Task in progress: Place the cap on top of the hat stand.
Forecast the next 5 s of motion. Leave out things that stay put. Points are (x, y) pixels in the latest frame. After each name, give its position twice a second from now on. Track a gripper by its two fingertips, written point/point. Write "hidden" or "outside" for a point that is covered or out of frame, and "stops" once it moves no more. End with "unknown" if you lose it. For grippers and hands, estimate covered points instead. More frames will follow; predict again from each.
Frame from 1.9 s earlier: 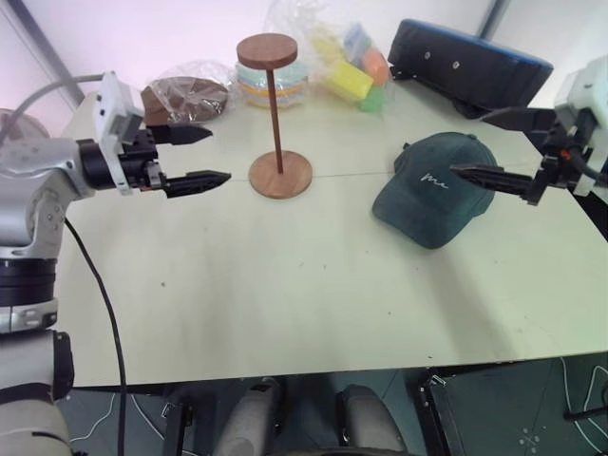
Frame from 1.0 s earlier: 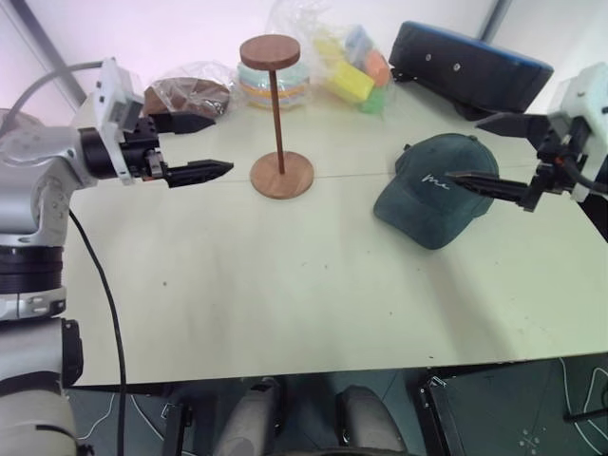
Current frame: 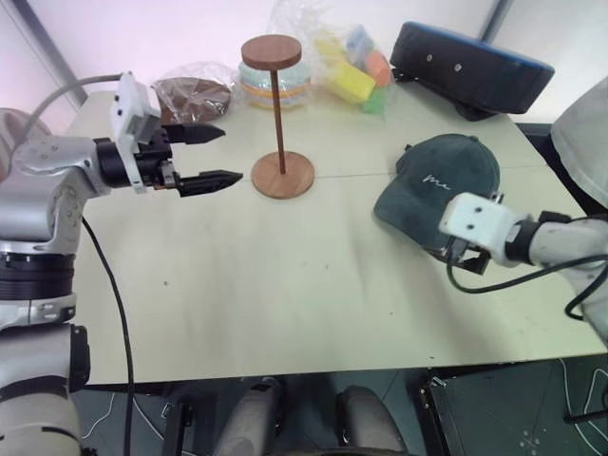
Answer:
dark green baseball cap: (436, 189) (441, 190) (444, 191) (444, 191) (444, 191) (445, 189) (445, 184) (446, 183) (449, 187) stops
left gripper: (226, 133)/(244, 175) (227, 140)/(245, 180) (227, 142)/(246, 183) (226, 141)/(244, 183) (224, 142)/(242, 184) (222, 142)/(241, 184) (222, 141)/(241, 182) (222, 141)/(242, 180) (222, 141)/(243, 178) (222, 142)/(244, 178) (224, 146)/(245, 183)
right gripper: (448, 206)/(421, 247) (438, 213)/(412, 252) (442, 217)/(414, 253) (455, 217)/(424, 250) (460, 216)/(427, 246) (460, 219)/(437, 239) (457, 224)/(449, 231) (463, 194)/(458, 199) (476, 147)/(468, 151) (479, 151)/(460, 159) (480, 207)/(434, 225)

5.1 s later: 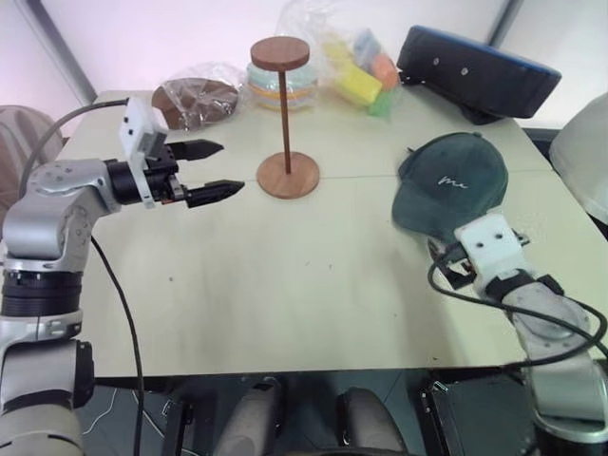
dark green baseball cap: (450, 188) (450, 188) (450, 188) (450, 188) (451, 187) (452, 183) (445, 175) (439, 164) (413, 104) (383, 35) (314, 13)
left gripper: (224, 147)/(245, 183) (225, 153)/(246, 188) (225, 157)/(247, 193) (221, 158)/(244, 194) (217, 160)/(241, 196) (214, 159)/(238, 195) (214, 159)/(238, 195) (214, 158)/(238, 195) (212, 151)/(236, 187) (210, 144)/(235, 179) (207, 140)/(234, 174)
right gripper: (481, 218)/(428, 238) (476, 224)/(432, 253) (467, 225)/(433, 260) (468, 213)/(440, 245) (479, 208)/(449, 238) (487, 201)/(458, 229) (474, 213)/(470, 218) (476, 197)/(471, 202) (461, 131)/(456, 137) (443, 58)/(438, 64) (378, 37)/(374, 44)

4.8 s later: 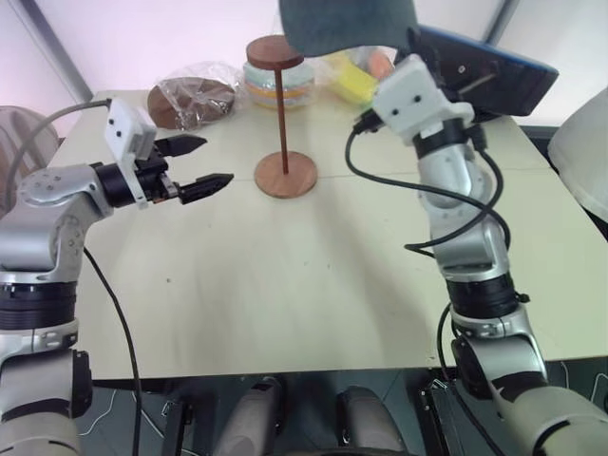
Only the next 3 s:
dark green baseball cap: (346, 8) (266, 21) (273, 54) (269, 84) (267, 100) (271, 105) (274, 107)
left gripper: (208, 141)/(235, 175) (204, 139)/(233, 173) (204, 136)/(234, 171) (202, 139)/(231, 174) (193, 142)/(222, 177) (184, 144)/(212, 180) (182, 144)/(207, 184)
right gripper: (411, 27)/(407, 33) (329, 53)/(324, 60) (326, 89)/(321, 97) (331, 102)/(318, 131) (333, 150)/(317, 187) (369, 160)/(348, 200) (398, 129)/(373, 174)

